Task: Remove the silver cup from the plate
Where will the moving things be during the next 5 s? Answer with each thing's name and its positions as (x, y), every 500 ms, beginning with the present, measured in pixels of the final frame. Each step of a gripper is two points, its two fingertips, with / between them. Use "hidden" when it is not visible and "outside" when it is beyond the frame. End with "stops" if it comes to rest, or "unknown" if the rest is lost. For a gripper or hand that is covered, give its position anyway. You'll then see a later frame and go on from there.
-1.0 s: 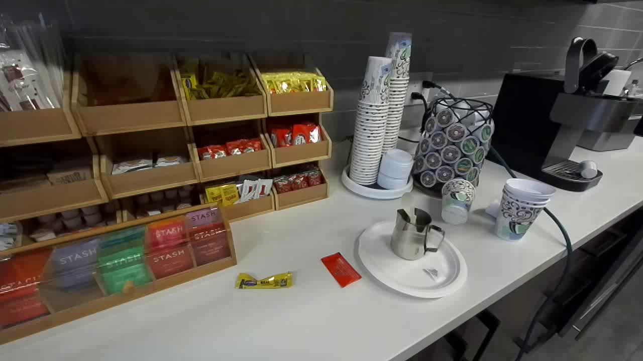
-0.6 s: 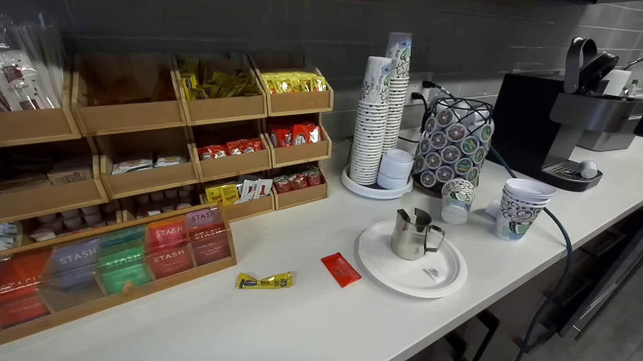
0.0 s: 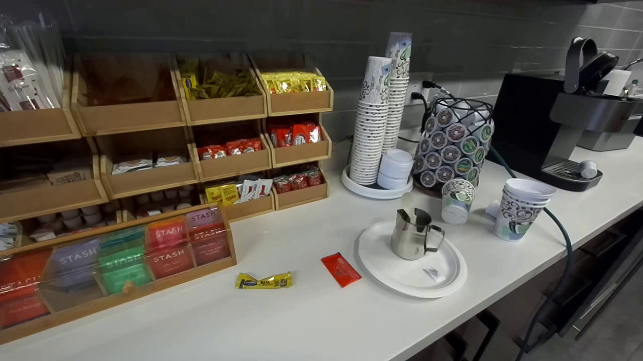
silver cup: (414, 235) (414, 235) (414, 235) (414, 235) (414, 235) (414, 235) (414, 235) (414, 235) (413, 233) (411, 227) (409, 211)
white plastic spoon: (410, 218) (410, 218) (410, 218) (410, 218) (410, 218) (410, 218) (410, 218) (410, 218) (410, 216) (411, 209) (409, 192)
gripper: outside outside outside (584, 145)/(556, 157) (522, 185)/(496, 203) (509, 181)/(484, 197) (469, 209)/(449, 226) (447, 223)/(430, 240) (436, 227)/(427, 236) (433, 229)/(430, 233) (435, 207)/(432, 211)

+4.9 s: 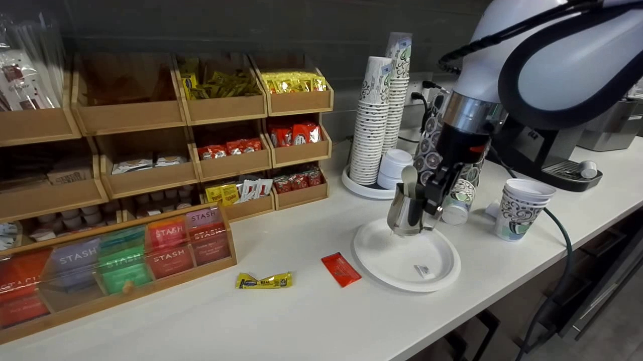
silver cup: (409, 211) (412, 214) (405, 216) (362, 207) (337, 203) (328, 202) (333, 203) (332, 210) stops
white plastic spoon: (410, 192) (406, 193) (399, 194) (360, 185) (338, 182) (331, 181) (336, 183) (336, 190) (337, 193) stops
gripper: (433, 209)/(430, 212) (438, 208)/(436, 212) (435, 208)/(433, 213) (384, 194)/(380, 197) (347, 201)/(343, 204) (346, 198)/(340, 201) (349, 205)/(343, 207) (348, 211)/(342, 213) (348, 213)/(342, 215) (358, 201)/(336, 209) (400, 202)/(370, 218)

